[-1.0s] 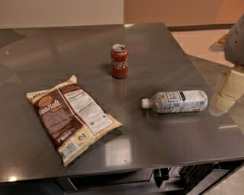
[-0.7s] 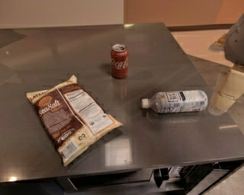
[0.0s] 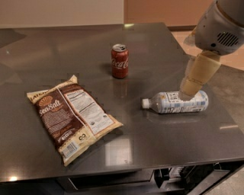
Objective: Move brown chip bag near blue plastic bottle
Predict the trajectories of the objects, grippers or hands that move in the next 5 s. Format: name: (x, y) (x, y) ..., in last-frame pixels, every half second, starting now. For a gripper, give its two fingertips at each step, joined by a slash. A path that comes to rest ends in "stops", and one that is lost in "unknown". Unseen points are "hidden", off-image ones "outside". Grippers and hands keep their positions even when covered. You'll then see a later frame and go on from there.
robot gripper: (185, 98)/(188, 74) (154, 97)/(154, 76) (131, 104)/(130, 82) (112, 113)/(111, 91) (98, 122)/(97, 97) (92, 126)/(91, 100) (87, 130)/(88, 104) (84, 132)/(85, 106) (82, 133)/(86, 107) (84, 133)/(90, 113) (86, 132)/(92, 118)

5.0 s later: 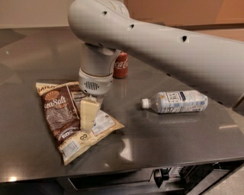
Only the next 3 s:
brown chip bag: (75, 116) (83, 113) (102, 104) (113, 101) (120, 101) (120, 103) (121, 105)
robot gripper: (86, 132)/(92, 118) (93, 127)/(98, 116) (112, 113)/(115, 107) (121, 109)/(124, 103) (128, 107)/(131, 102) (128, 112)/(131, 99) (129, 116)/(132, 96)

